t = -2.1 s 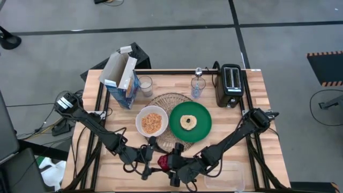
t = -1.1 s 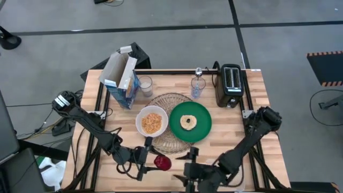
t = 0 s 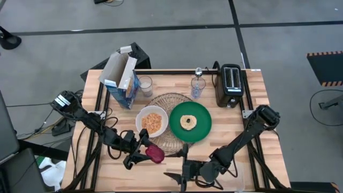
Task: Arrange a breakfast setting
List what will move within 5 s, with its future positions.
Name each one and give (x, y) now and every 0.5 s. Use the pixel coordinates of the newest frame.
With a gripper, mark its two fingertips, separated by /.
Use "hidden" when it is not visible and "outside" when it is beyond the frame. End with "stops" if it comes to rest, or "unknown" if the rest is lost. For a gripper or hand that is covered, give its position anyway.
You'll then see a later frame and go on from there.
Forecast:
red apple: (155, 154) (155, 152) (158, 144) (157, 143) (157, 144) (157, 145) (158, 145) (162, 143) (172, 110) (172, 93) hidden
robot's left gripper: (157, 146)/(153, 156) (157, 145)/(153, 155) (159, 140)/(156, 149) (158, 138)/(155, 147) (158, 137)/(155, 146) (158, 135)/(155, 147) (159, 139)/(155, 153) (156, 131)/(156, 148) (153, 134)/(152, 150) (153, 146)/(150, 162) (146, 147)/(142, 164)
robot's right gripper: (163, 172)/(165, 154) (160, 167)/(164, 149) (161, 151)/(169, 134) (157, 152)/(164, 134) (156, 149)/(162, 134) (156, 150)/(161, 136) (157, 151)/(162, 138) (163, 149)/(167, 135) (172, 117)/(178, 105) (171, 95)/(176, 84) (172, 86)/(176, 75)

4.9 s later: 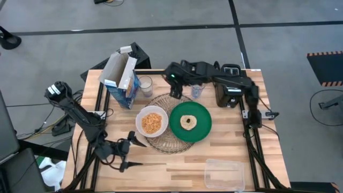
robot's left gripper: (147, 147)/(143, 163) (145, 144)/(141, 161) (146, 142)/(143, 159) (146, 142)/(143, 159) (146, 142)/(143, 159) (146, 142)/(143, 159) (146, 142)/(143, 159) (146, 142)/(143, 159) (146, 142)/(143, 159) (145, 143)/(142, 159) (145, 137)/(145, 153)
robot's right gripper: (172, 86)/(176, 76) (175, 95)/(177, 85) (175, 103)/(176, 94) (173, 105)/(175, 95) (172, 105)/(173, 96) (171, 108)/(172, 97) (170, 105)/(171, 94) (174, 99)/(176, 86) (187, 78)/(192, 67) (190, 70)/(197, 60) (199, 75)/(207, 67)

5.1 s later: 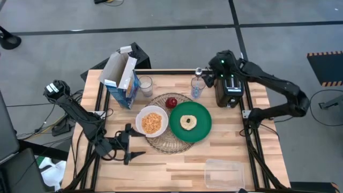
spoon with blue handle: (197, 82) (197, 82) (197, 82) (197, 82) (197, 81) (198, 80) (197, 80) (188, 88) (174, 105) (170, 109) (164, 118)
robot's left gripper: (146, 136)/(146, 152) (147, 132)/(148, 148) (147, 132)/(148, 147) (147, 132)/(148, 147) (147, 132)/(148, 147) (147, 132)/(148, 147) (148, 126)/(151, 141) (154, 107)/(162, 121) (164, 102)/(174, 114) (166, 104)/(173, 111) (170, 108)/(170, 109)
robot's right gripper: (201, 77)/(209, 68) (200, 78)/(207, 71) (194, 79)/(200, 73) (194, 78)/(197, 74) (195, 77)/(196, 76) (196, 76)/(196, 76) (198, 74)/(198, 73) (189, 87)/(189, 86) (177, 105)/(177, 104) (173, 108)/(173, 106) (173, 108)/(173, 106)

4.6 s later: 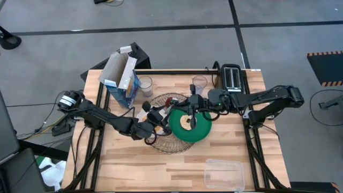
spoon with blue handle: (170, 109) (162, 120) (154, 131) (155, 139) (162, 140) (162, 138) (163, 136) (163, 131) (164, 127) (166, 123) (167, 120)
robot's left gripper: (167, 105)/(172, 110) (170, 109)/(171, 110) (164, 121)/(164, 122) (159, 145)/(158, 147) (165, 148)/(164, 150) (166, 145)/(165, 147) (167, 142)/(166, 143) (168, 137)/(167, 140) (162, 120)/(163, 129) (158, 112)/(161, 119) (159, 117)/(161, 123)
robot's right gripper: (173, 108)/(173, 106) (173, 108)/(173, 106) (184, 116)/(183, 107) (176, 126)/(173, 116) (167, 136)/(162, 126) (168, 136)/(163, 127) (166, 133)/(163, 128) (162, 128)/(162, 127) (167, 117)/(167, 116) (164, 117)/(164, 116) (164, 114)/(164, 113)

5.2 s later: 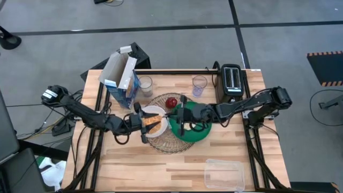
spoon with blue handle: (168, 120) (165, 120) (164, 122) (163, 124) (154, 127) (144, 131) (134, 145) (129, 150) (131, 142) (131, 136) (131, 132)
robot's left gripper: (159, 116)/(161, 122) (160, 114)/(162, 120) (163, 114)/(164, 119) (163, 116)/(163, 117) (162, 114)/(162, 114) (147, 115)/(147, 115) (139, 129)/(139, 129) (131, 135)/(131, 135) (130, 125)/(130, 125) (131, 120)/(131, 120) (133, 115)/(133, 115)
robot's right gripper: (164, 114)/(165, 112) (163, 115)/(163, 114) (160, 118)/(160, 116) (160, 117)/(160, 116) (161, 119)/(161, 114) (171, 126)/(171, 116) (174, 131)/(174, 121) (175, 131)/(174, 122) (174, 127)/(173, 118) stops

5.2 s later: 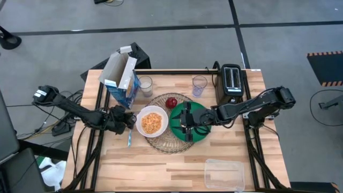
robot's left gripper: (132, 113)/(132, 113) (132, 114)/(133, 114) (130, 113)/(133, 116) (132, 116)/(133, 118) (142, 123)/(142, 123) (138, 115)/(138, 115) (132, 112)/(132, 112) stops
robot's right gripper: (171, 127)/(171, 119) (171, 127)/(171, 119) (172, 128)/(172, 119) (173, 128)/(172, 120) (178, 120)/(178, 119) (195, 110)/(195, 108) (208, 106)/(208, 105) (216, 107)/(216, 106) (214, 111)/(214, 110) stops

